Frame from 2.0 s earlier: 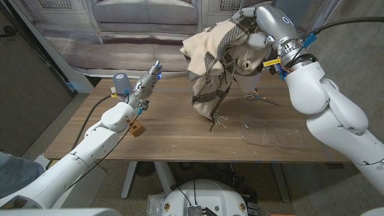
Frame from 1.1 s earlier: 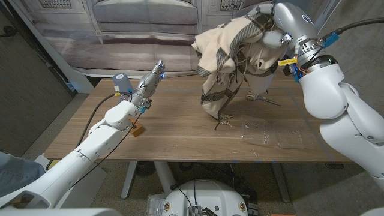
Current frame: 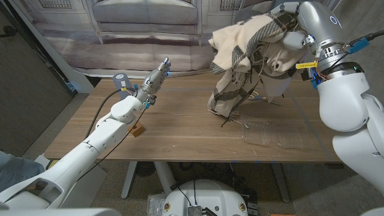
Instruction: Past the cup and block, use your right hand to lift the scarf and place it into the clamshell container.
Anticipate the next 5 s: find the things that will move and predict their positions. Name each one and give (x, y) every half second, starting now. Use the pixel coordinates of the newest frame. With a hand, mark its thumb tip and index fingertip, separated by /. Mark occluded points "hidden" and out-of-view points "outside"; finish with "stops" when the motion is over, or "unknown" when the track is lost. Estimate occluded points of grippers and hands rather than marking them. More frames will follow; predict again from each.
cream and gray plaid scarf: (251, 60) (262, 59) (268, 63) (273, 69) (275, 76) (277, 82) (276, 88) (273, 95) (270, 99) (268, 103) (267, 108)
right robot hand: (271, 38)/(267, 22) (281, 39)/(276, 22) (292, 46)/(289, 28) (297, 55)/(293, 37) (299, 64)/(296, 47) (300, 73)/(296, 56) (297, 82)/(294, 65) (294, 91)/(291, 74) (289, 95)/(286, 79) (286, 98)/(282, 84) (283, 103)/(280, 90)

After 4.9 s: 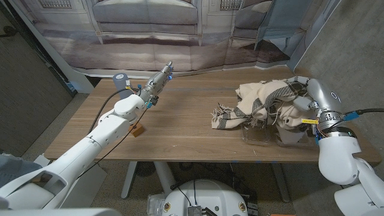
cream and gray plaid scarf: (267, 107) (265, 110) (264, 113) (263, 116) (262, 118) (261, 120) (261, 121) (259, 122) (258, 123) (255, 124) (254, 125)
right robot hand: (284, 102)/(281, 89) (281, 105)/(278, 92) (278, 107)/(275, 96) (275, 110)/(272, 100) (273, 112)/(270, 102) (271, 113)/(267, 104) (270, 114)/(266, 105) (269, 115)/(265, 107) (267, 117)/(263, 109) (264, 120)/(261, 111) (262, 121)/(259, 113)

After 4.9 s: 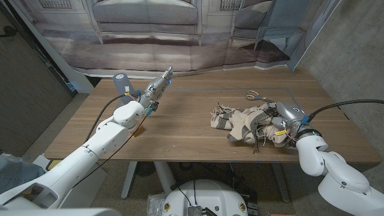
right robot hand: (262, 121)/(259, 113) (263, 121)/(259, 113) (264, 118)/(260, 111) (263, 117)/(259, 110) (261, 116)/(258, 108) (259, 116)/(259, 106) (256, 116)/(259, 104) (254, 113)/(262, 100) (256, 110)/(264, 99) (258, 106)/(267, 96) (258, 101)/(269, 92)

